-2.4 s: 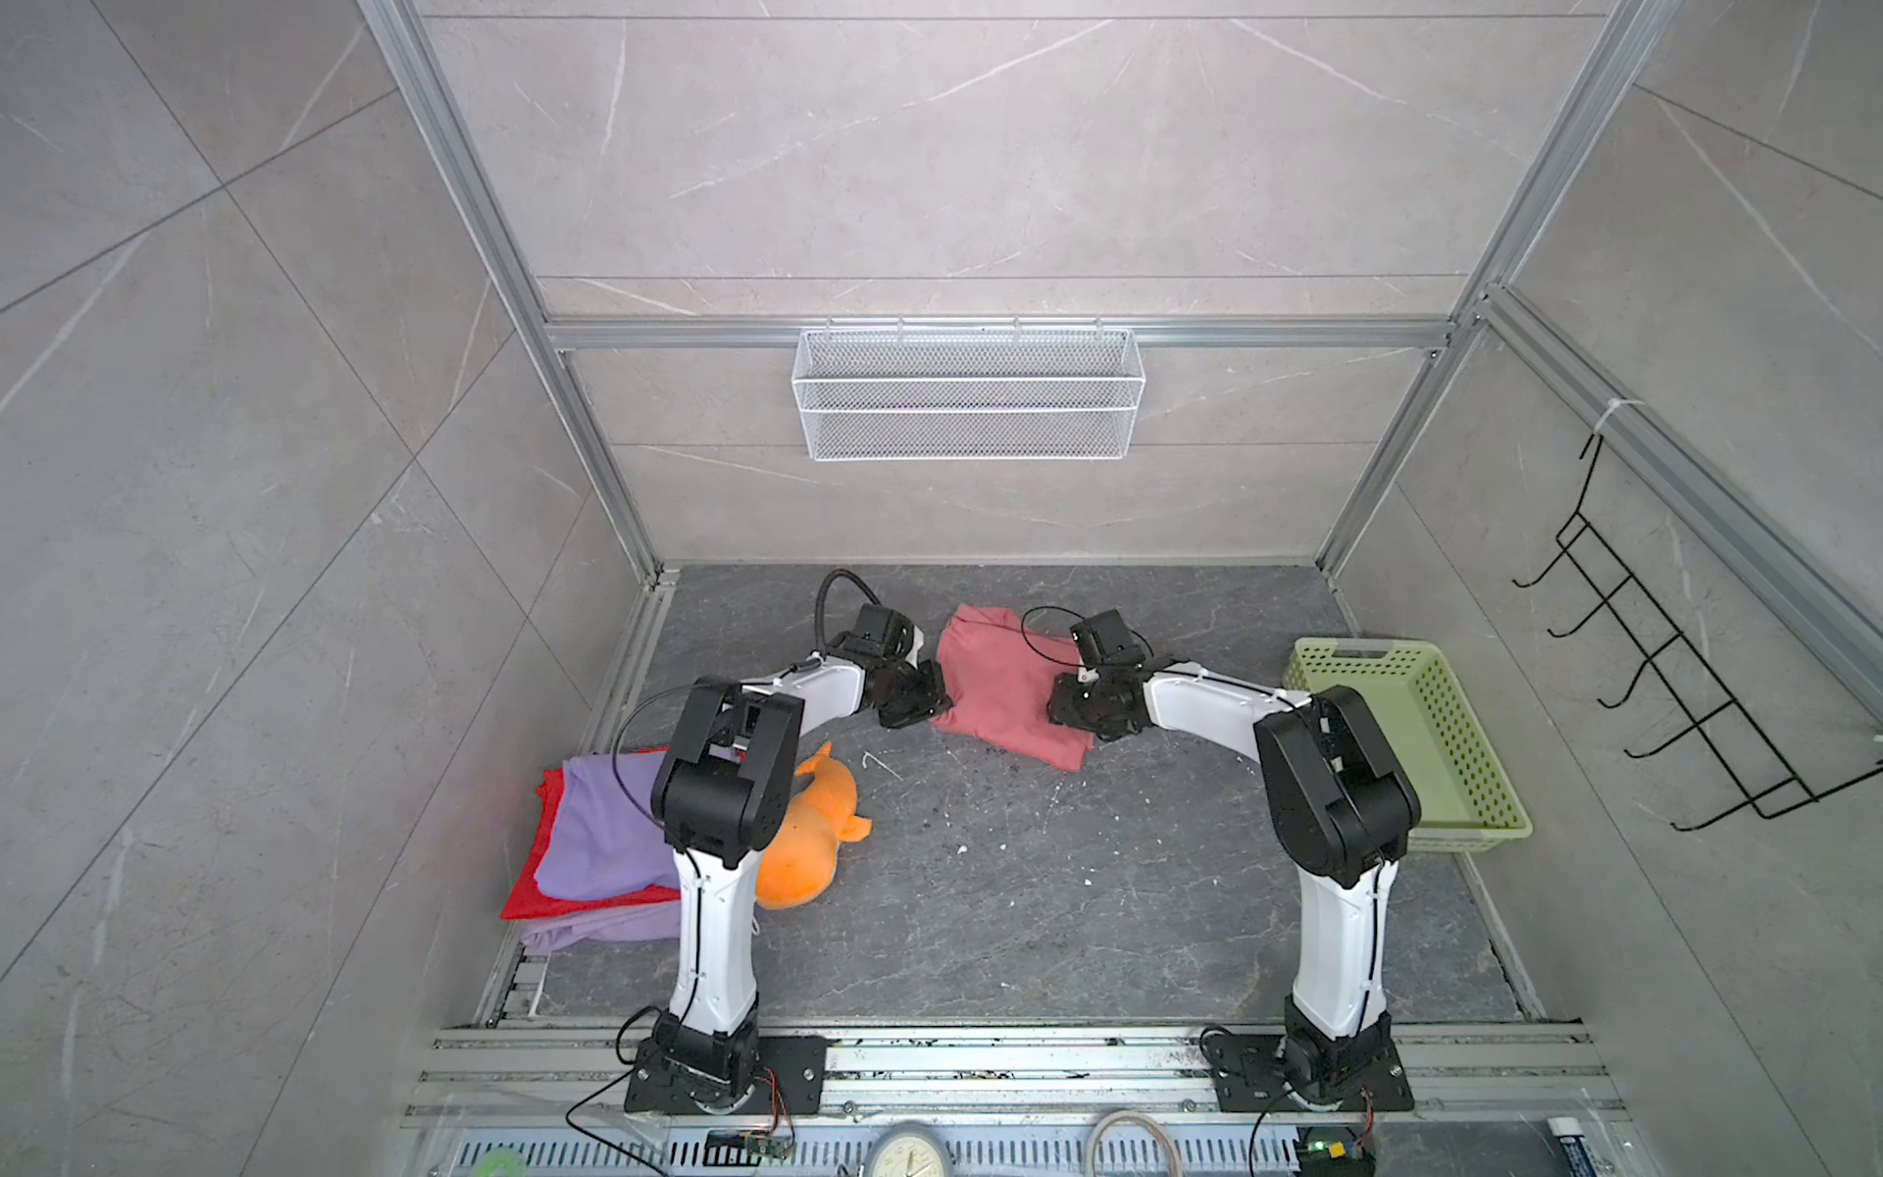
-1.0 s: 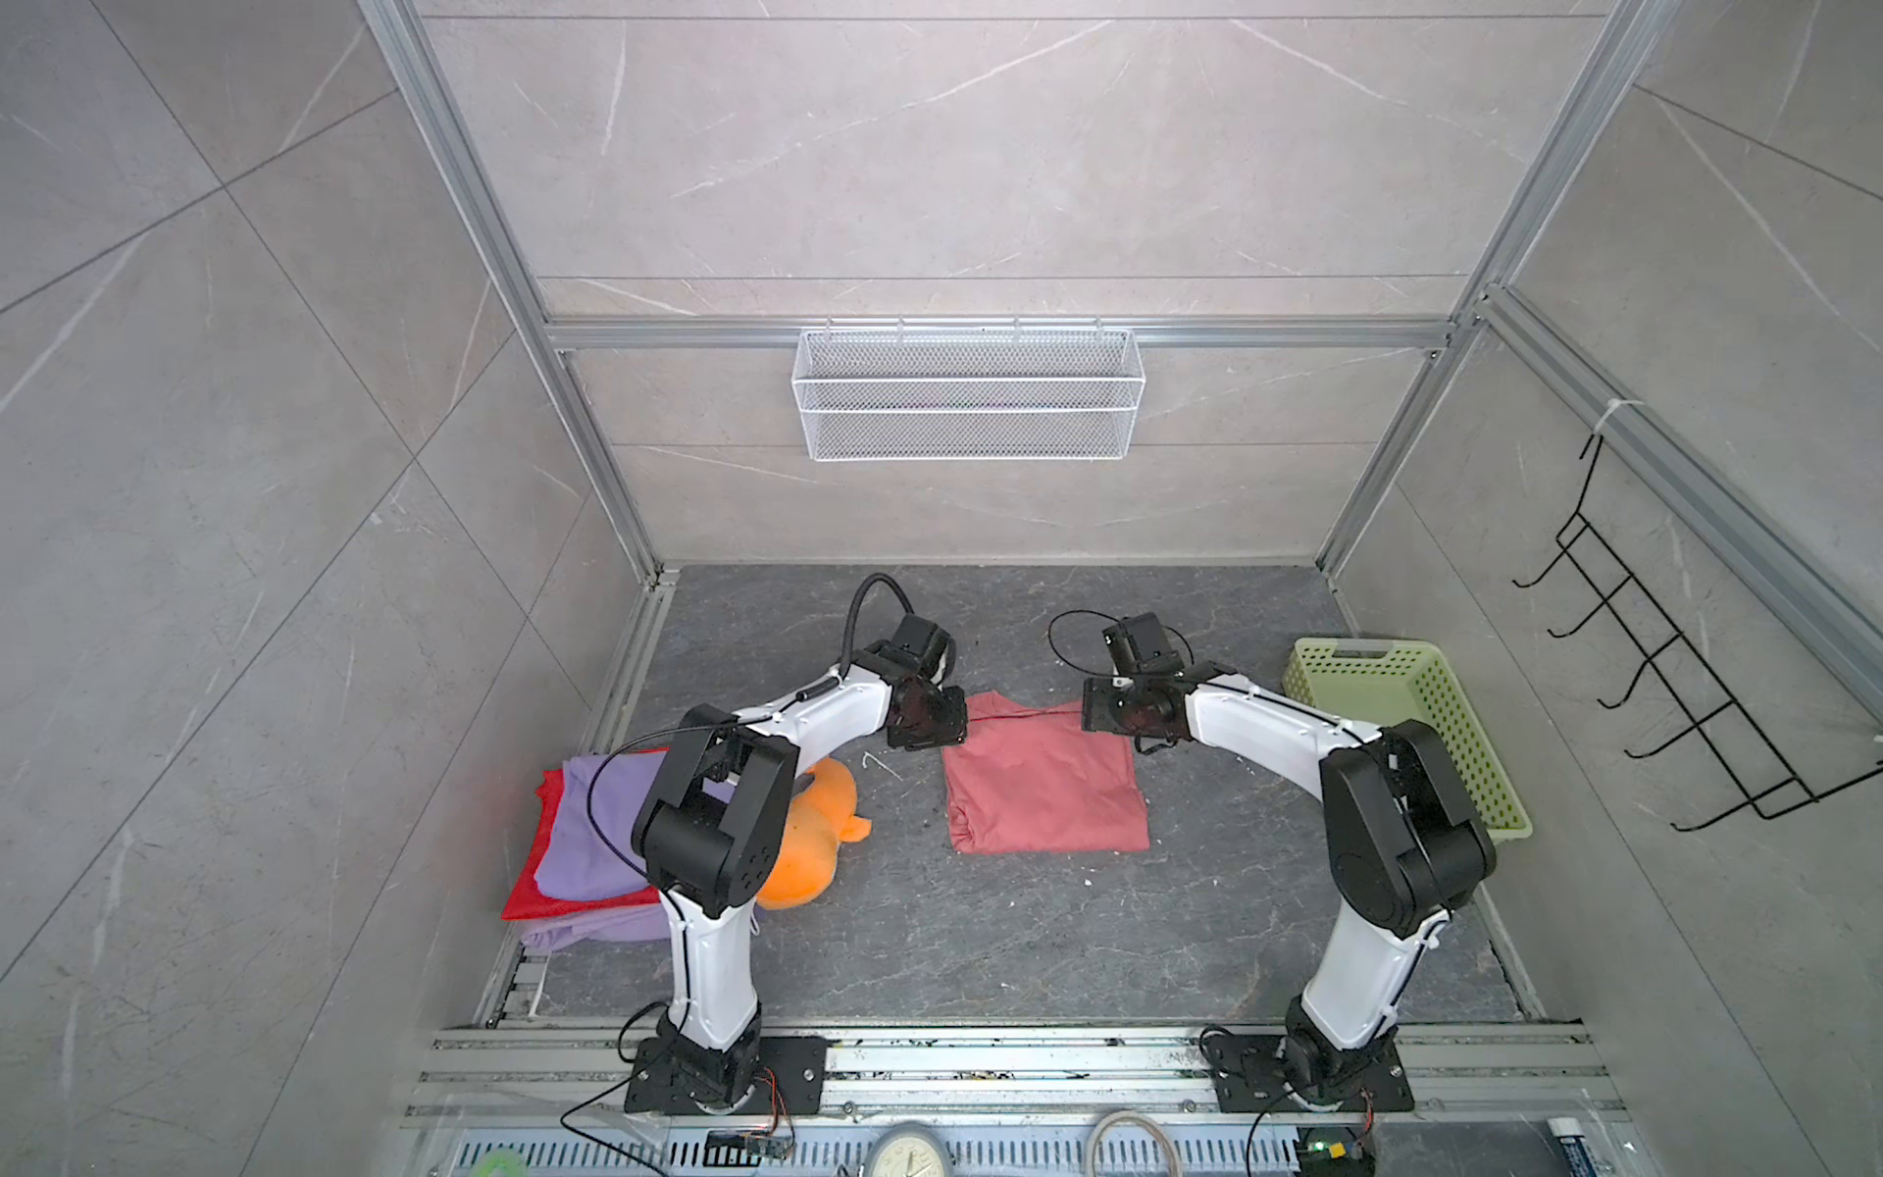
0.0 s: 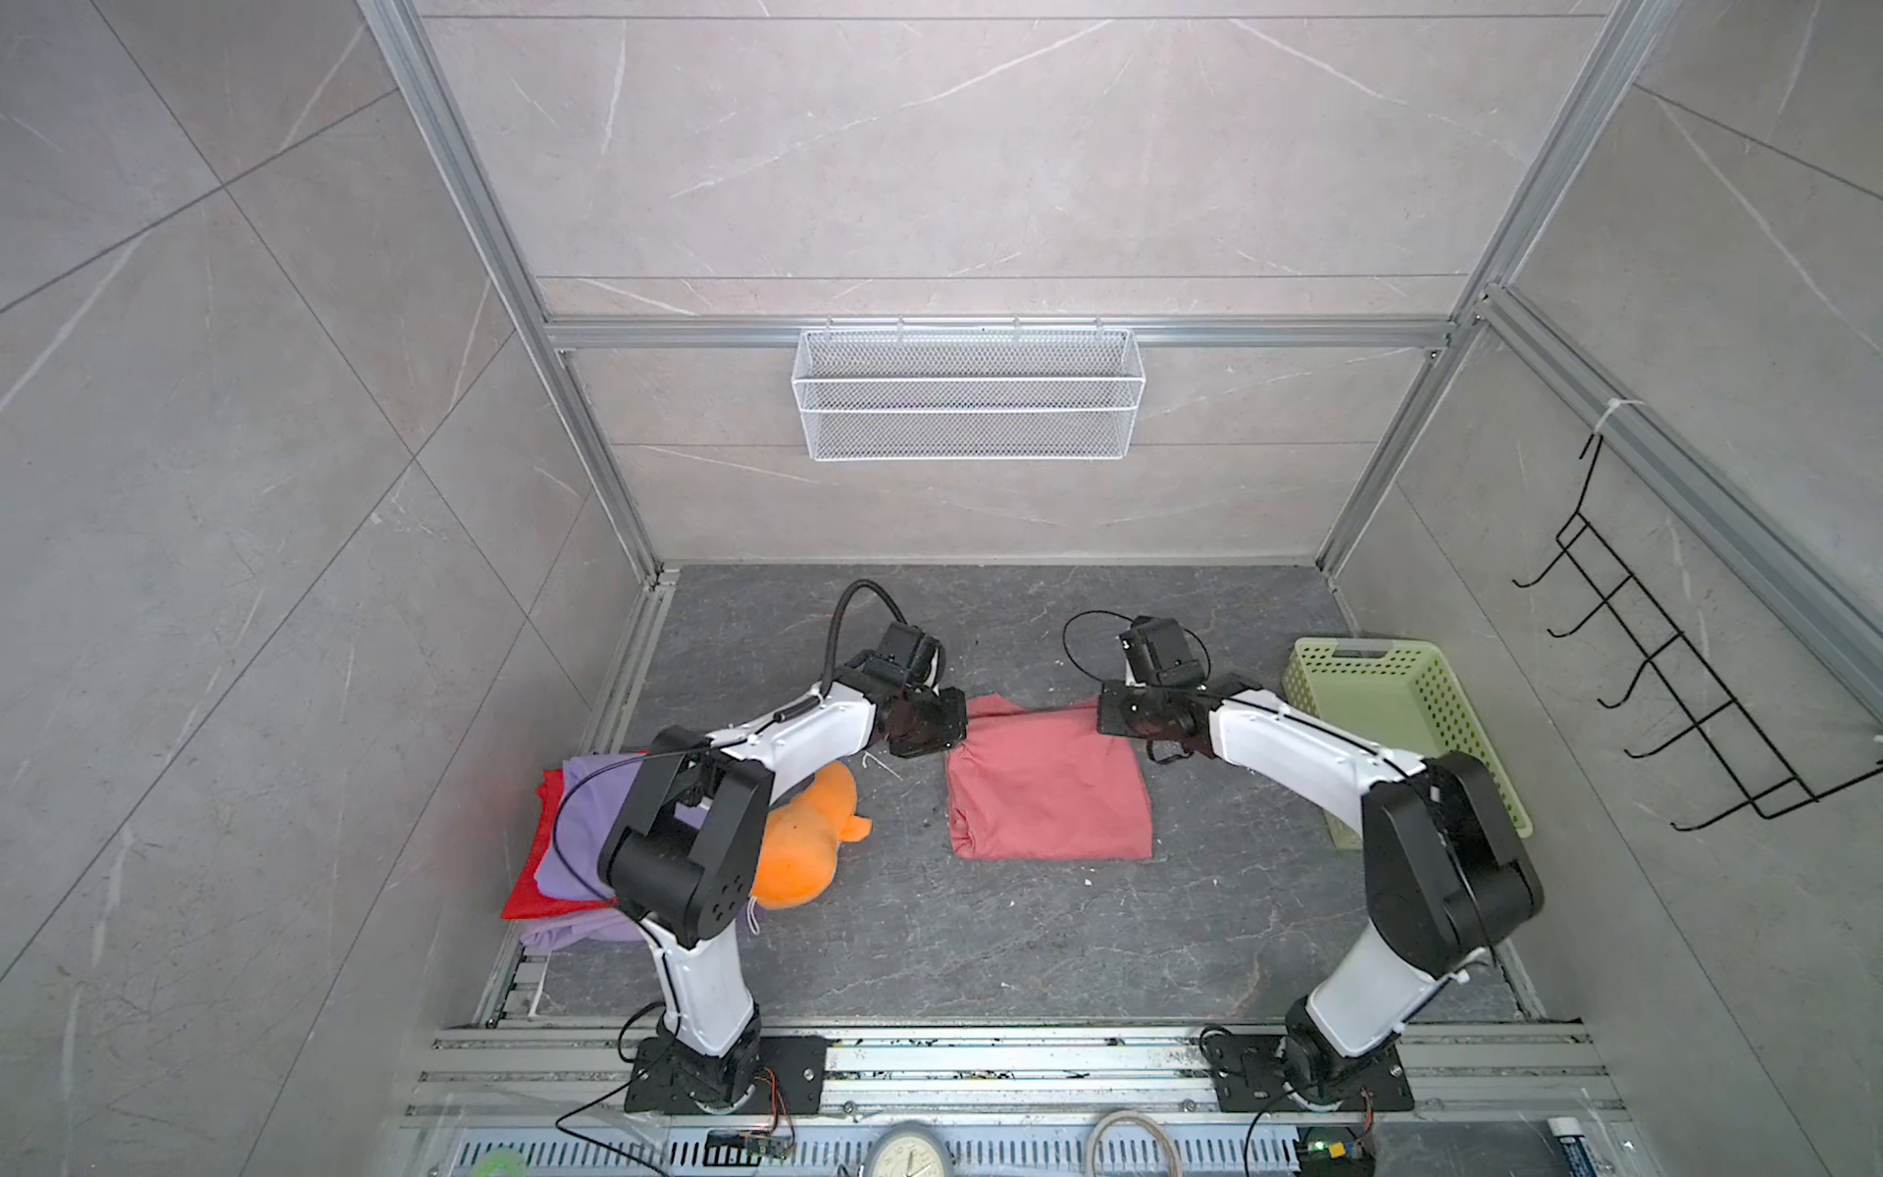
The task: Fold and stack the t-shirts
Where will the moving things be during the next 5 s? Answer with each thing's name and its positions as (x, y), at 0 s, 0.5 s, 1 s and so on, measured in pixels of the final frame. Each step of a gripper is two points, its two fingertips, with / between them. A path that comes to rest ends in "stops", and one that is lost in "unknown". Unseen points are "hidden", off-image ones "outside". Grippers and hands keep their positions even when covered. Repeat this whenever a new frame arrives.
robot's left gripper: (962, 729)/(962, 729) (978, 663)/(978, 663) (948, 681)/(966, 674) (917, 724)/(954, 713) (920, 815)/(960, 794) (978, 800)/(981, 797) (1019, 782)/(1019, 782) (986, 831)/(1019, 811) (954, 841)/(1002, 804) (983, 824)/(1019, 779) (1006, 803)/(1030, 761)
robot's right gripper: (1113, 709)/(1115, 710) (1121, 676)/(1123, 677) (1103, 678)/(1130, 683) (1119, 699)/(1165, 715) (1082, 788)/(1134, 816) (1073, 804)/(1112, 850) (1041, 781)/(1062, 835) (1040, 805)/(1042, 810) stops

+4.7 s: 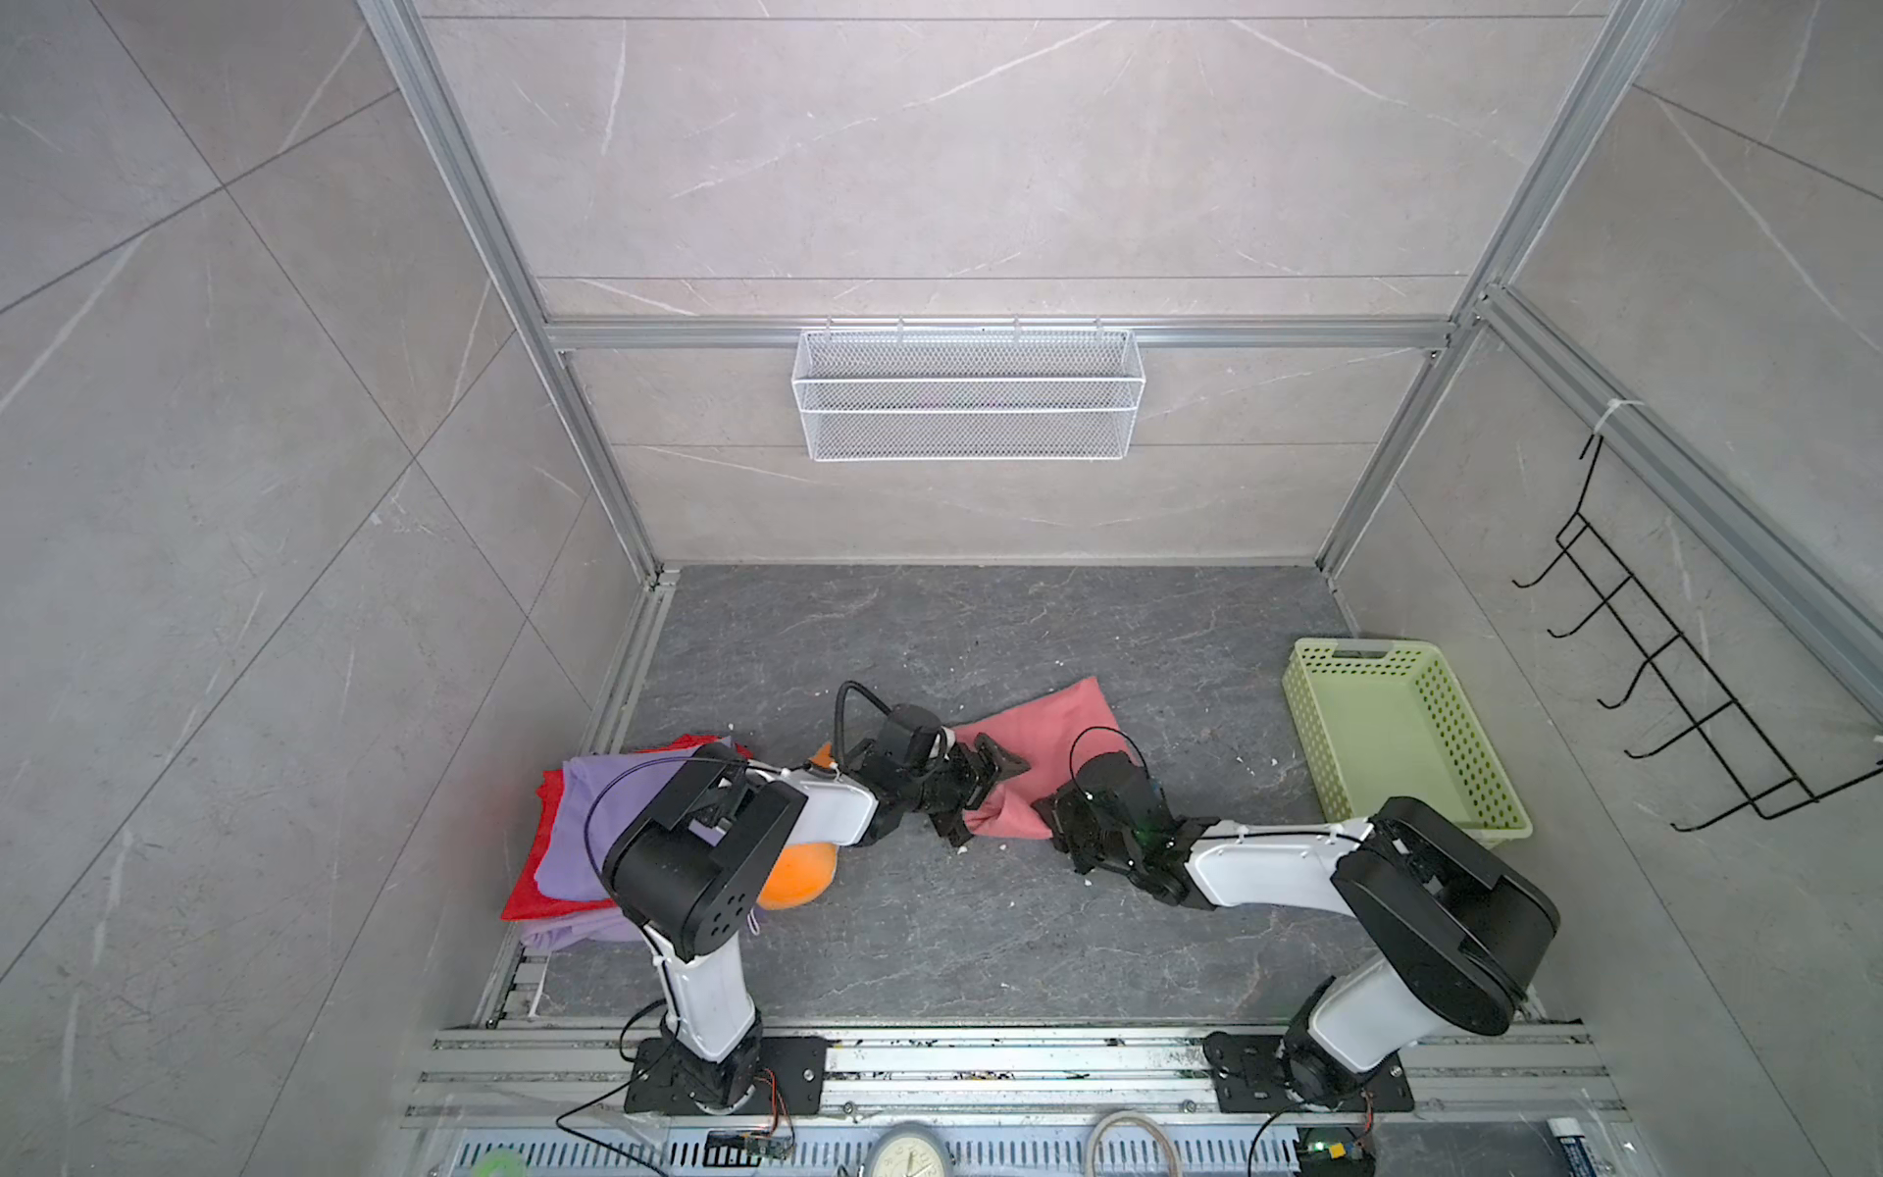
pink t-shirt: (1041, 762) (1034, 756) (1015, 733) (891, 700) (791, 656) (769, 640) (777, 636) (757, 636) (748, 645) (736, 711) (704, 779)
robot's left gripper: (999, 811)/(1028, 764) (1006, 803)/(1017, 786) (972, 742)/(976, 740) (830, 691)/(833, 691) (725, 657)/(728, 658) (698, 642)/(701, 643) (730, 624)/(734, 625) (719, 621)/(723, 621) (693, 639)/(698, 638) (689, 714)/(694, 712) (647, 780)/(652, 778)
robot's right gripper: (1035, 806)/(1038, 811) (1031, 800)/(1033, 805) (1018, 772)/(1041, 802) (1074, 744)/(1117, 774) (1110, 723)/(1161, 757) (1093, 715)/(1146, 747) (1085, 724)/(1137, 756) (1091, 738)/(1141, 769) (1077, 738)/(1127, 766) stops

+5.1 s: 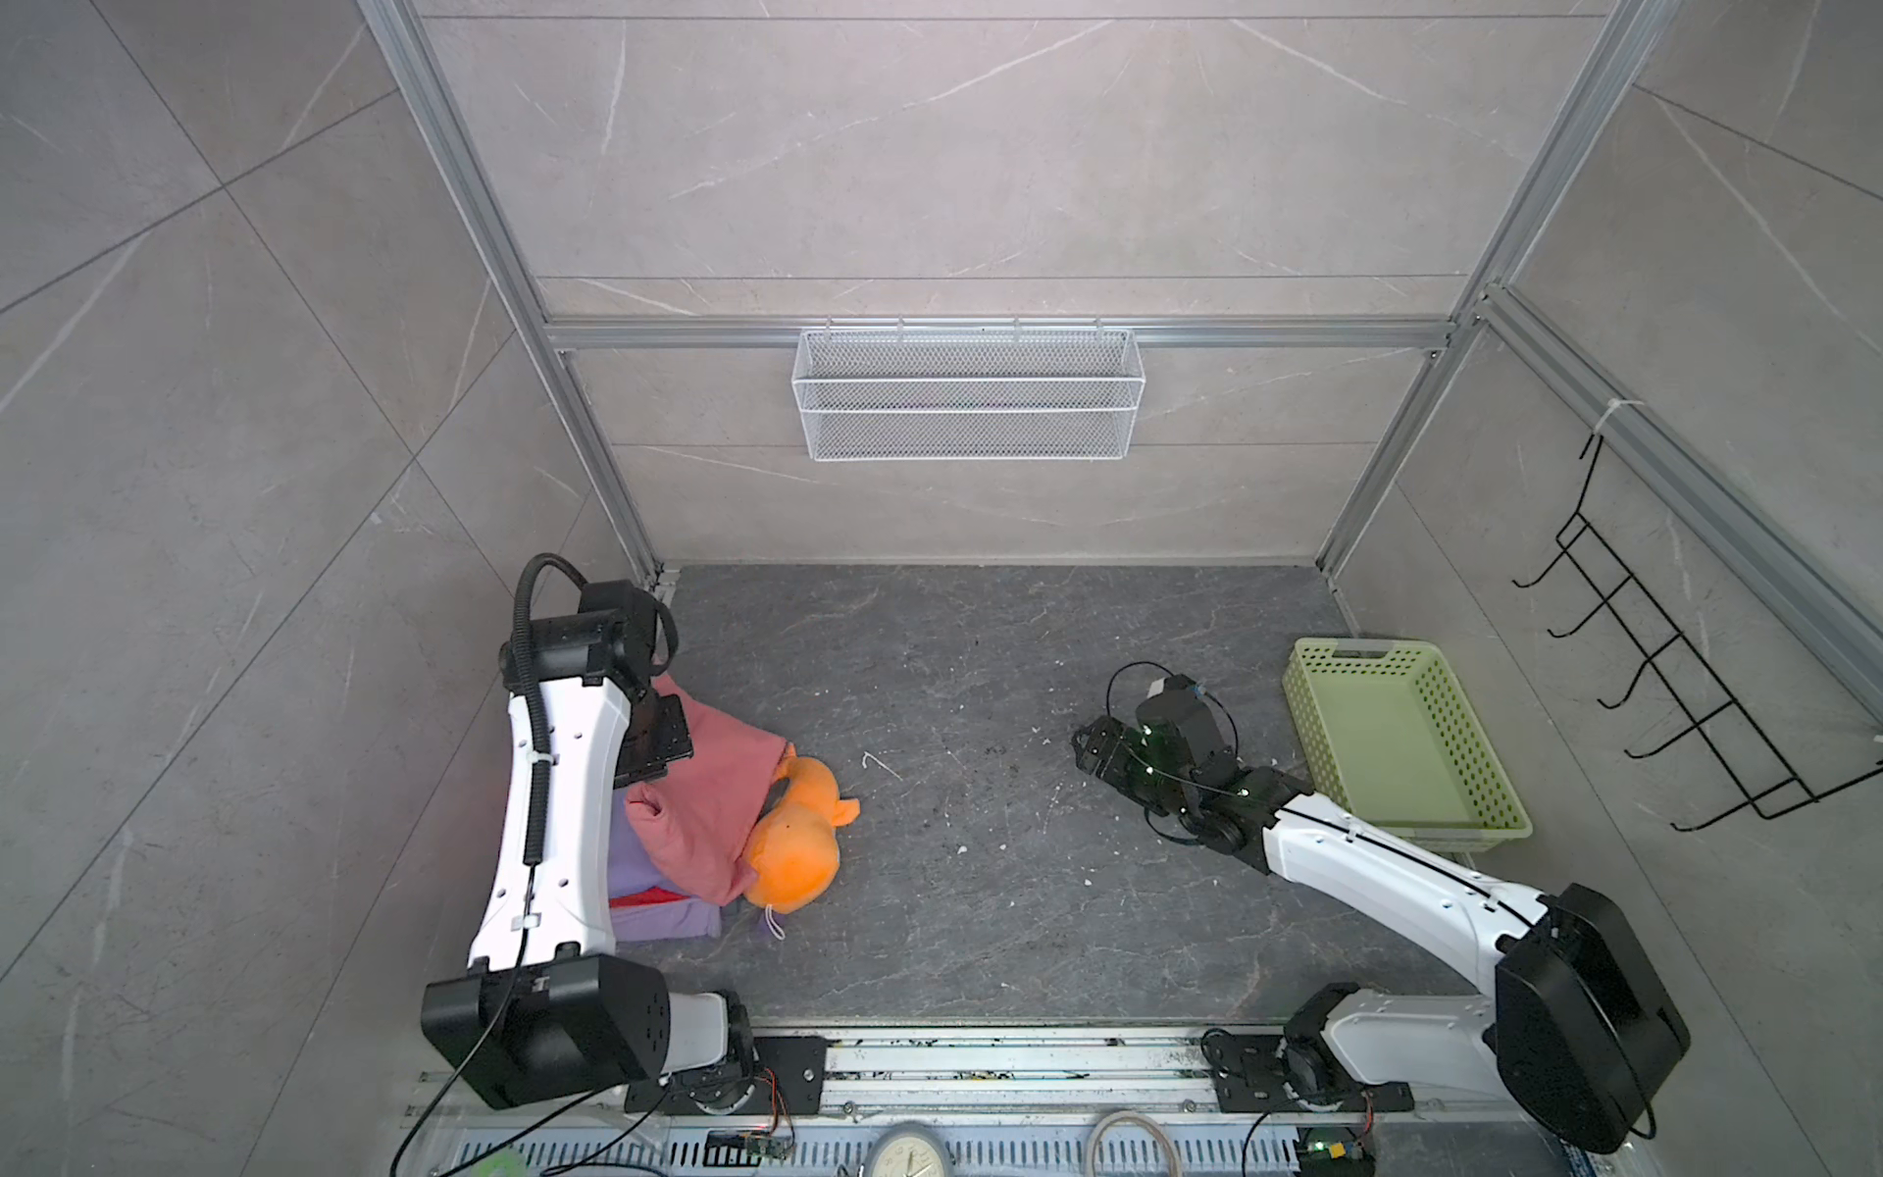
pink t-shirt: (697, 792) (678, 808) (664, 817) (652, 819) (636, 820) (616, 821) (602, 825) stops
robot's left gripper: (632, 781)/(637, 779) (590, 810)/(595, 809) (511, 831)/(581, 819) (552, 784)/(630, 732) (594, 828)/(654, 769) (577, 863)/(622, 794) (620, 729)/(687, 682) (687, 735)/(761, 718) stops
robot's right gripper: (1075, 737)/(1123, 766) (1072, 733)/(1121, 762) (1069, 720)/(1118, 750) (1073, 719)/(1124, 749) (1117, 690)/(1174, 721) (1133, 693)/(1192, 726) (1174, 663)/(1252, 695) (1250, 645)/(1342, 672) (1227, 662)/(1312, 679) (1203, 713)/(1279, 720) (1192, 720)/(1264, 726)

